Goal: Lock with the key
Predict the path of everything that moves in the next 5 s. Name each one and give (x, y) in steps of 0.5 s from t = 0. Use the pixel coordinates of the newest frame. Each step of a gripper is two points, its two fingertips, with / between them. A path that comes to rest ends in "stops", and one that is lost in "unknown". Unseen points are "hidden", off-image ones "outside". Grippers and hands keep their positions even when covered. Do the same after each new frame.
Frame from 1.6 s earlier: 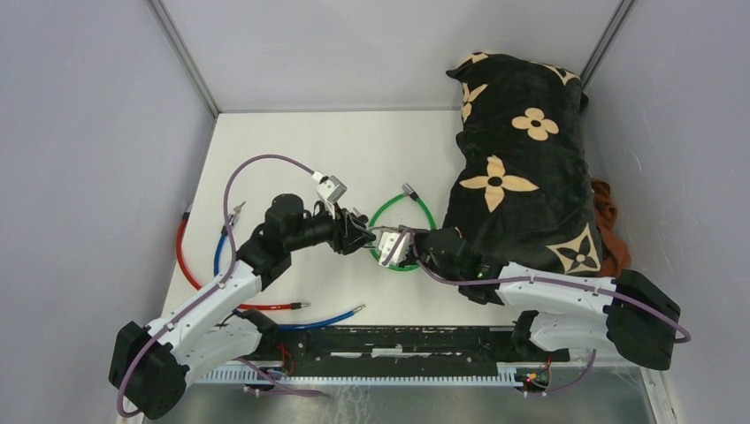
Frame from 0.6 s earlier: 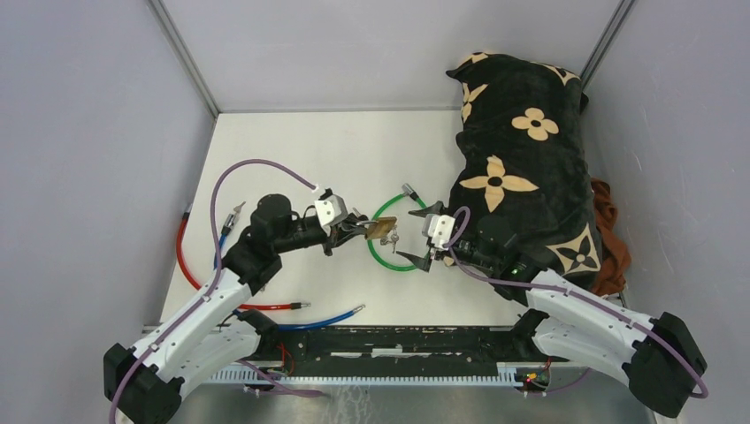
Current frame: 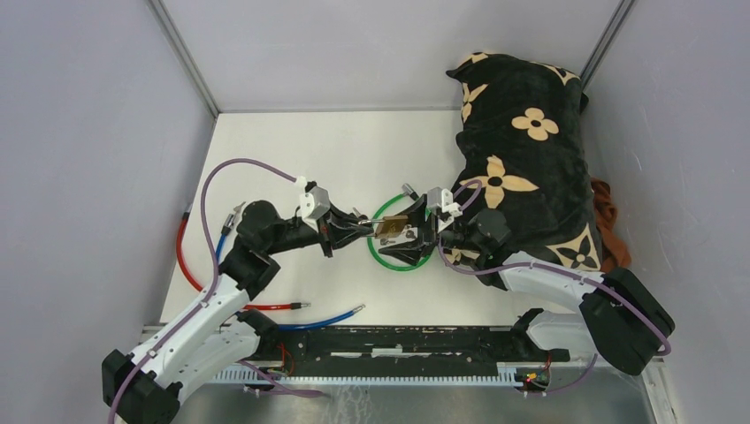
large brass padlock: (387, 226) (386, 230) (385, 234) (387, 237) (390, 239) (389, 235) (387, 229) (383, 217) (378, 209) (377, 215) (378, 225)
robot's left gripper: (373, 226)/(373, 226) (372, 232)/(372, 232) (371, 232)/(371, 232) (366, 227)/(369, 236) (371, 238)/(371, 240) (375, 237)/(375, 237) (375, 227)/(375, 227) (372, 212)/(372, 212) (370, 207)/(370, 207) (373, 213)/(373, 213) (375, 222)/(375, 222)
robot's right gripper: (379, 250)/(380, 223) (380, 239)/(380, 234) (380, 240)/(380, 235) (386, 240)/(386, 235) (385, 245)/(384, 239) (384, 242)/(383, 236) (380, 232)/(380, 226) (374, 218)/(374, 212) (369, 214)/(369, 208) (366, 224)/(366, 219) (372, 235)/(372, 224)

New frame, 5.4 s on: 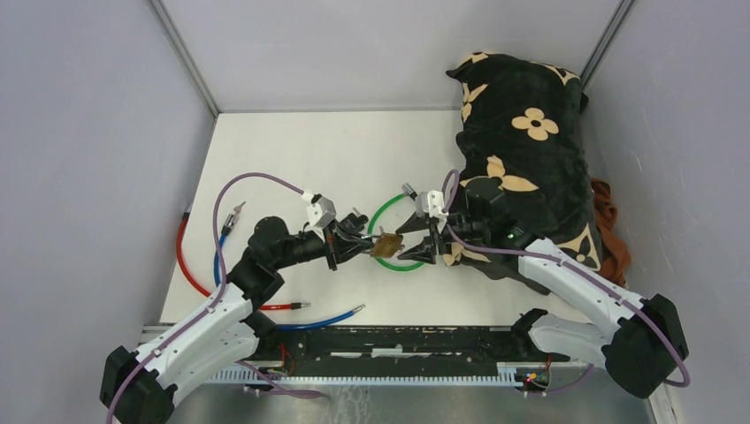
large brass padlock: (381, 244) (381, 248) (377, 243) (370, 235) hidden (348, 275) stops
bunch of three silver keys: (402, 248) (407, 249) hidden (427, 271) (416, 276) (404, 295) (402, 302) stops
robot's left gripper: (373, 241)/(373, 241) (374, 245)/(374, 245) (373, 244)/(373, 244) (363, 234)/(363, 234) (339, 253)/(339, 253) (352, 270)/(352, 279) (353, 248)/(361, 275) (258, 209)/(288, 222) (200, 245)/(231, 245) (209, 258)/(227, 256) (227, 246)/(227, 246)
robot's right gripper: (398, 255)/(396, 232) (400, 256)/(399, 245) (397, 250)/(397, 250) (413, 260)/(413, 260) (406, 273)/(406, 273) (396, 293)/(396, 293) (396, 277)/(401, 270) (399, 262)/(405, 251) (405, 264)/(423, 237) (411, 266)/(431, 240) (402, 268)/(419, 239)

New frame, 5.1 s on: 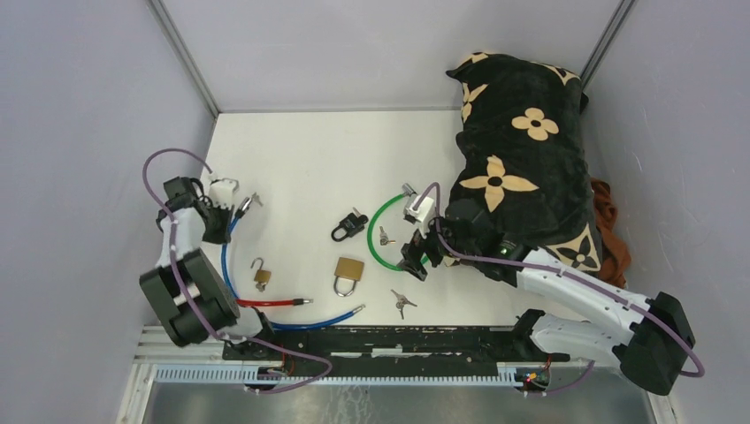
blue cable lock: (268, 285) (282, 264) (296, 259) (301, 258) (311, 260) (331, 260) (344, 250) (344, 231) (337, 229) (335, 232) (344, 224)
red cable lock: (223, 275) (224, 268) (224, 264) (224, 262) (230, 260) (242, 258) (240, 271) stops
robot's left gripper: (227, 239)/(227, 239) (279, 202)/(279, 202) (304, 213)/(304, 213) (304, 213)/(304, 213) (296, 188)/(310, 222) (296, 217)/(318, 244) (320, 230)/(321, 232) (322, 198)/(323, 200) (315, 206)/(316, 208) (313, 208)/(315, 210) (321, 220)/(332, 235)
robot's right gripper: (398, 264)/(413, 234) (364, 179)/(380, 152) (323, 217)/(332, 198) (315, 227)/(316, 225) (341, 233)/(341, 232) (377, 243)/(377, 243) (390, 238)/(390, 238) (378, 227)/(379, 222) (374, 240)/(379, 218) (367, 239)/(368, 232) (386, 215)/(387, 213)

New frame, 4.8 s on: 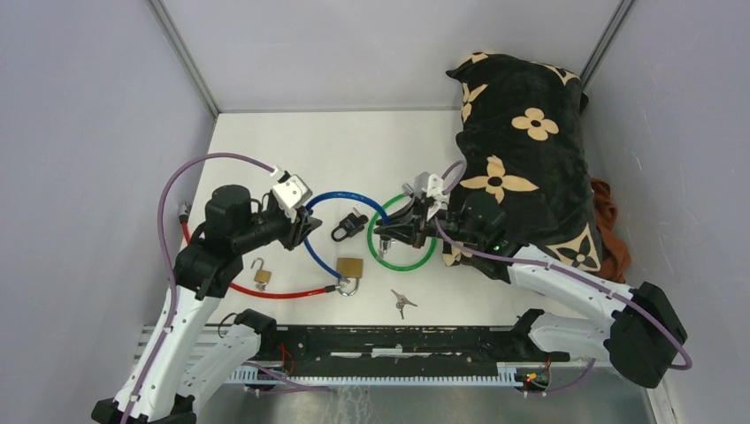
blue cable lock: (340, 230) (350, 216) (357, 203) (354, 192) (351, 184) (345, 185) (339, 186) (342, 178) (345, 164) (343, 137) (338, 137)
robot's left gripper: (315, 212)/(322, 221) (331, 229)/(343, 250) (333, 239)/(343, 257) (343, 237)/(344, 239) (342, 207)/(342, 208) (341, 208)/(342, 209) (336, 209)/(336, 211) (342, 206)/(343, 207) (349, 191)/(349, 192) (345, 167)/(345, 168) (342, 169)/(342, 171)
robot's right gripper: (375, 225)/(376, 224) (394, 208)/(394, 206) (406, 188)/(405, 186) (407, 195)/(407, 193) (393, 208)/(393, 206) (377, 199)/(377, 197) (379, 201)/(379, 198) (379, 201)/(379, 199) (376, 185)/(376, 183) (372, 155)/(372, 153) (372, 156)/(372, 154)

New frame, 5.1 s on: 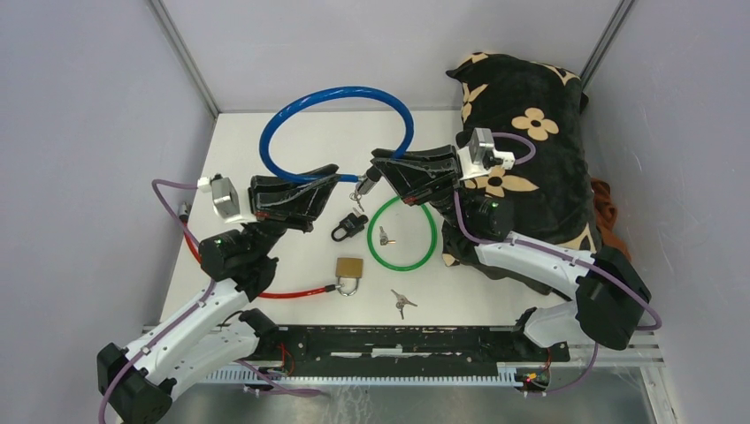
blue cable lock: (337, 138) (341, 143) (322, 156) (301, 164) (301, 175) (286, 166) (283, 167) (294, 181) (305, 187) (316, 186) (337, 207)
robot's left gripper: (341, 170)/(342, 172) (344, 169)/(344, 171) (331, 196)/(331, 198) (326, 187)/(327, 189) (323, 194)/(324, 195) (317, 188)/(318, 190) (321, 193)/(322, 194) (330, 196)/(331, 199) (335, 196)/(339, 211) (341, 202)/(346, 227) (340, 206)/(352, 227)
robot's right gripper: (372, 157)/(372, 155) (374, 156)/(374, 154) (363, 196)/(363, 192) (342, 185)/(342, 180) (327, 195)/(328, 184) (322, 184)/(321, 172) (325, 188)/(325, 176) (328, 199)/(328, 187) (345, 202)/(345, 191) (353, 192)/(354, 181) (364, 203)/(365, 194)

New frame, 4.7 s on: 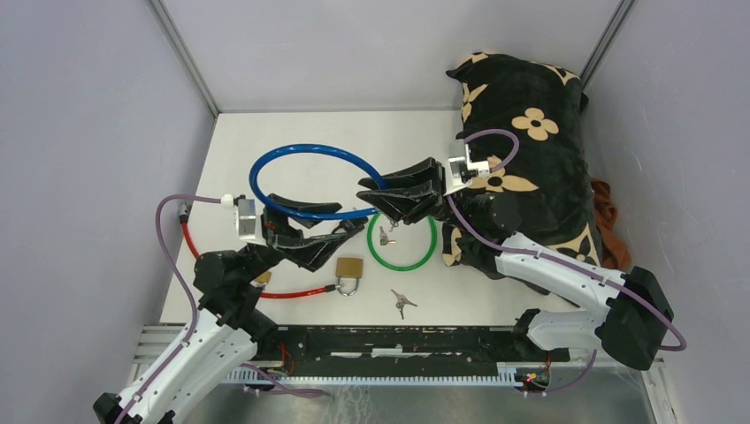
blue cable lock: (321, 184) (348, 223) (364, 249) (364, 253) (360, 270) (357, 280) (353, 276) (341, 270) (343, 258) (370, 204) (380, 193)
robot's left gripper: (341, 204)/(348, 230) (343, 219)/(357, 239) (336, 245)/(357, 258) (346, 221)/(361, 248) (326, 228)/(350, 244) (330, 219)/(351, 245) (341, 234)/(342, 236) (333, 235)/(334, 237) (332, 233)/(335, 242) (320, 211)/(339, 232) (317, 206)/(335, 225)
robot's right gripper: (359, 189)/(360, 180) (376, 215)/(378, 208) (386, 250)/(388, 246) (381, 254)/(383, 249) (387, 265)/(389, 260) (385, 258)/(386, 252) (392, 254)/(392, 246) (383, 258)/(385, 241) (382, 248)/(382, 246) (412, 195)/(412, 194) (435, 170)/(436, 168)

